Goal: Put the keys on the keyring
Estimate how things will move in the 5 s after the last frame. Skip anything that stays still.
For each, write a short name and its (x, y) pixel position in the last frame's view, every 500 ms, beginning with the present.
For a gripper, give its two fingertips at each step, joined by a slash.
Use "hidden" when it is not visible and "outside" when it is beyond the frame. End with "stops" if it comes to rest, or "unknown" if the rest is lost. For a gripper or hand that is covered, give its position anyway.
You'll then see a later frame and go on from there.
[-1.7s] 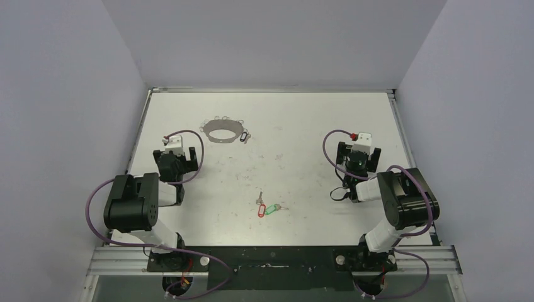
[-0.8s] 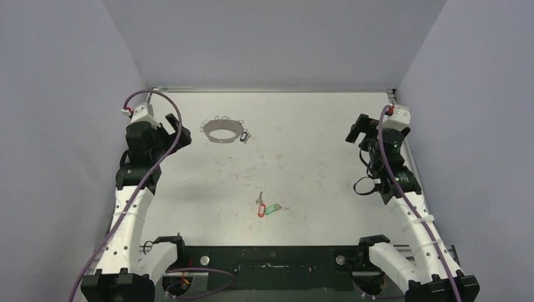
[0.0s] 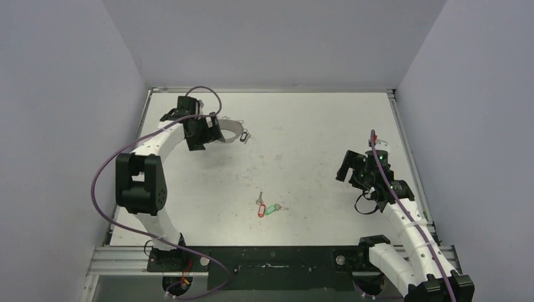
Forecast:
large flat metal keyring: (223, 130) (223, 130) (231, 138) (240, 148) (257, 175) (260, 176) (259, 176) (261, 175) (264, 174) stops
key with black tag: (245, 137) (245, 137) hidden hidden (278, 179) (281, 181) (280, 182) (279, 186) stops
robot's left gripper: (207, 148)/(224, 141) (218, 138)/(235, 134) (234, 131)/(250, 130) (250, 153)/(264, 153) (269, 180)/(281, 177) (246, 163)/(258, 157) (232, 186)/(241, 180) (243, 175)/(250, 171) (242, 170)/(252, 167) (240, 181)/(248, 178) (250, 174)/(256, 172)
robot's right gripper: (339, 172)/(361, 181) (331, 174)/(352, 182) (326, 175)/(347, 182) (322, 175)/(343, 181) (305, 179)/(325, 182) (291, 176)/(308, 179) (273, 175)/(282, 176) (276, 183)/(281, 183) (280, 181)/(292, 182) (283, 180)/(292, 182) (278, 185)/(282, 186)

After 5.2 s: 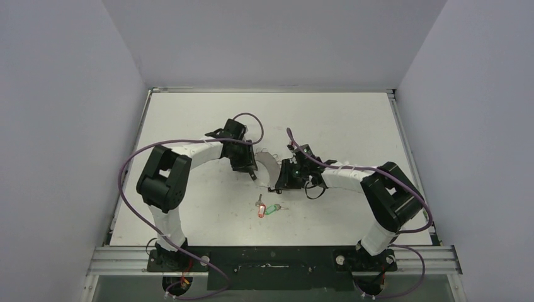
robot's left gripper: (251, 170)/(257, 169) (239, 177)/(247, 175) (244, 181)/(251, 179) (245, 173)/(252, 172) (230, 168)/(239, 167) (223, 177)/(232, 175) (222, 181)/(231, 178) (222, 183)/(231, 180) (222, 182)/(231, 180) (222, 177)/(231, 175) (231, 169)/(239, 169)
robot's right gripper: (276, 187)/(280, 188) (279, 174)/(290, 175) (272, 179)/(277, 179) (266, 185)/(274, 185) (278, 175)/(290, 172) (268, 177)/(277, 174) (264, 182)/(270, 180) (268, 185)/(271, 184) (272, 183)/(272, 183) (275, 170)/(275, 170) (280, 166)/(280, 166)

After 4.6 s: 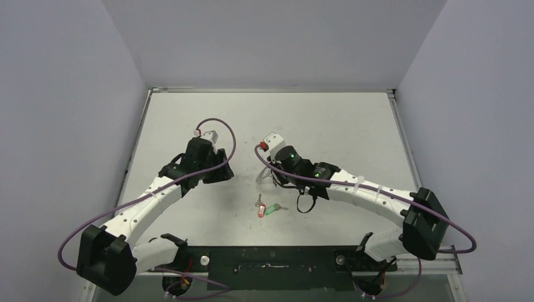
large flat metal keyring: (270, 171) (268, 172) (266, 173) (253, 170) (250, 170) stops
key with black tag: hidden hidden (276, 199) (261, 193) (258, 192) (257, 193) (253, 193) (248, 194) stops
robot's left gripper: (223, 176)/(233, 174) (231, 168)/(240, 167) (233, 171)/(241, 170) (230, 174)/(239, 173) (223, 185)/(230, 181) (231, 175)/(236, 171) (233, 170)/(239, 167) (216, 187)/(229, 181) (208, 177)/(224, 171) (217, 187)/(232, 180) (218, 186)/(232, 179)
robot's right gripper: (277, 169)/(277, 169) (280, 167)/(280, 167) (282, 186)/(282, 186) (252, 183)/(261, 179) (261, 170)/(272, 166) (253, 189)/(262, 186) (252, 193)/(262, 190) (248, 195)/(259, 192) (241, 194)/(252, 191) (262, 171)/(273, 165) (259, 189)/(265, 178)

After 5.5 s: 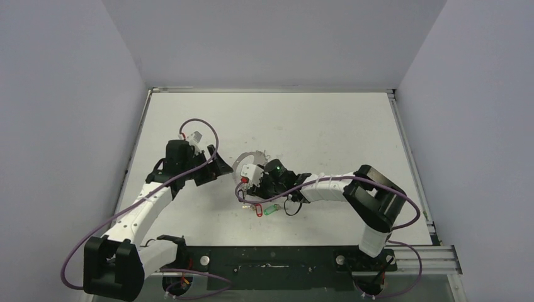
large flat metal keyring: (249, 169) (249, 169) (249, 169) (258, 172) (264, 174) (267, 177) (268, 180) (270, 184) (270, 187) stops
key with black tag: (244, 195) (244, 195) (244, 196) (248, 199) (256, 197) (266, 199) (276, 202) (278, 205) stops
robot's left gripper: (218, 176)/(232, 170) (217, 176)/(231, 169) (217, 175)/(231, 169) (217, 175)/(231, 169) (229, 165)/(240, 164) (246, 164)/(254, 173) (259, 171)/(263, 181) (265, 176)/(267, 182) (268, 177)/(270, 181) stops
robot's right gripper: (259, 191)/(262, 181) (255, 183)/(257, 178) (257, 180)/(257, 180) (269, 178)/(269, 178) (271, 174)/(271, 174) (269, 173)/(269, 173) (268, 176)/(268, 176) stops

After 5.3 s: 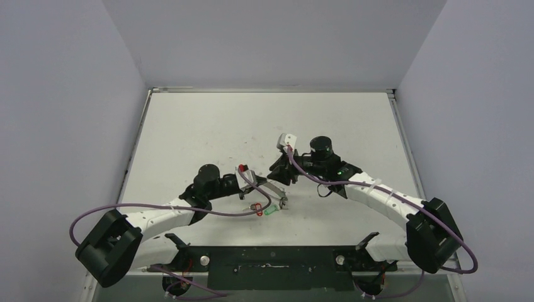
large flat metal keyring: (274, 190) (279, 201) (284, 207) stops
key with black tag: (282, 204) (275, 226) (263, 227) stops
robot's left gripper: (268, 180)/(268, 180) (260, 184)/(262, 187) (248, 180)/(260, 191) (235, 186)/(253, 188) (241, 196)/(255, 193) (244, 196)/(257, 193) (244, 195)/(257, 193) (245, 196)/(257, 193) (245, 196)/(257, 192) (255, 190)/(264, 183) (273, 182)/(277, 178)
robot's right gripper: (267, 176)/(269, 170) (274, 177)/(279, 166) (295, 161)/(316, 149) (305, 166)/(328, 164) (291, 186)/(308, 182) (278, 181)/(288, 177) (272, 184)/(278, 181) (275, 186)/(277, 185) (276, 184)/(279, 183) (291, 183)/(295, 182) (293, 193)/(295, 193)

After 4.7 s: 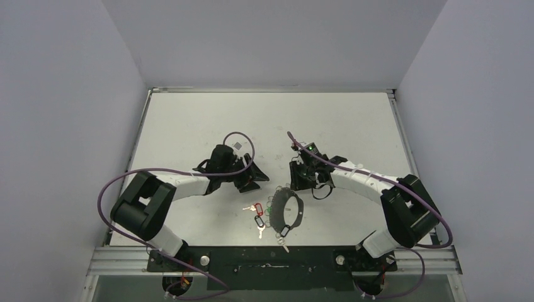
robot's left gripper: (262, 186)/(269, 179) (276, 184)/(280, 180) (278, 186)/(283, 182) (278, 186)/(283, 183) (271, 184)/(277, 182) (256, 199)/(262, 199) (255, 204)/(260, 205) (251, 202)/(255, 205) (253, 203)/(258, 208) (260, 213)/(263, 223) (265, 216)/(267, 224)
robot's right gripper: (292, 188)/(296, 188) (292, 193)/(295, 193) (291, 193)/(294, 192) (290, 194)/(292, 194) (286, 195)/(293, 194) (275, 202)/(281, 201) (264, 209)/(266, 208) (261, 210)/(261, 210) (267, 215)/(267, 215) (273, 218)/(273, 218) (273, 218)/(273, 218)

